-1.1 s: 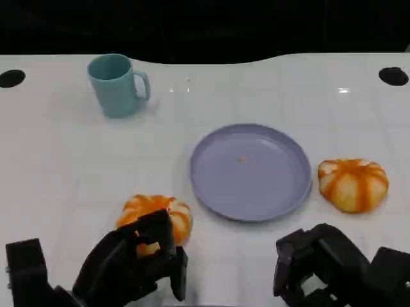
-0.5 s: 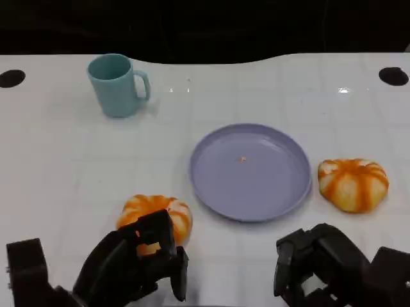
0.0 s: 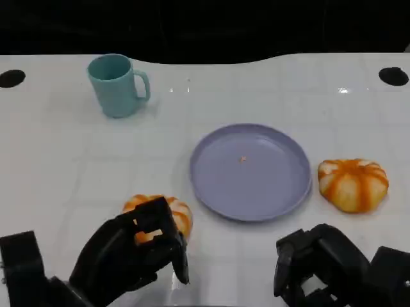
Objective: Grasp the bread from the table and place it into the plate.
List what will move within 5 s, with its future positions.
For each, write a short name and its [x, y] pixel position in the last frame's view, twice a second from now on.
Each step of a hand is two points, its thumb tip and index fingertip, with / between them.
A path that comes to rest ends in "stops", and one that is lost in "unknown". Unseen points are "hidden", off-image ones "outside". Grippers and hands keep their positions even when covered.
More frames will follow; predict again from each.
round orange-striped bread: [154, 226] [154, 226] [154, 226] [154, 226] [154, 226] [154, 226] [154, 225] [155, 223] [156, 218] [151, 211] [144, 194]
hand on the left: [183, 241]/[185, 283] [176, 248]/[200, 208] [170, 261]/[190, 180] [149, 263]/[180, 176] [142, 259]/[179, 179] [146, 253]/[182, 185] [150, 248]/[177, 195] [152, 245]/[177, 198] [159, 241]/[178, 201] [167, 234]/[174, 198] [162, 215]/[170, 181]

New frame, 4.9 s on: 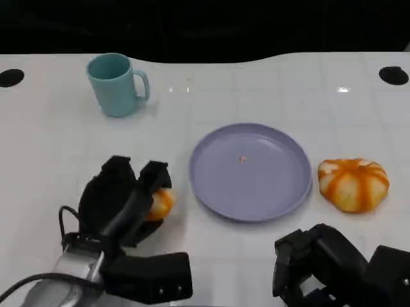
round orange-striped bread: [143, 200] [158, 171] [193, 156] [224, 157] [233, 168] [245, 180] stops
hand on the left: [161, 221]/[169, 187] [177, 194]/[185, 158] [210, 181]/[221, 143] [239, 183]/[252, 146] [241, 191]/[261, 151] [236, 199]/[268, 148] [233, 202]/[257, 160] [229, 204]/[247, 172] [209, 224]/[206, 214] [193, 262]/[183, 282] [181, 250]/[184, 295]
hand on the right: [283, 256]/[275, 295] [283, 257]/[275, 296] [283, 260]/[276, 298] [284, 263]/[276, 301] [282, 262]/[275, 301] [282, 263]/[274, 302] stops

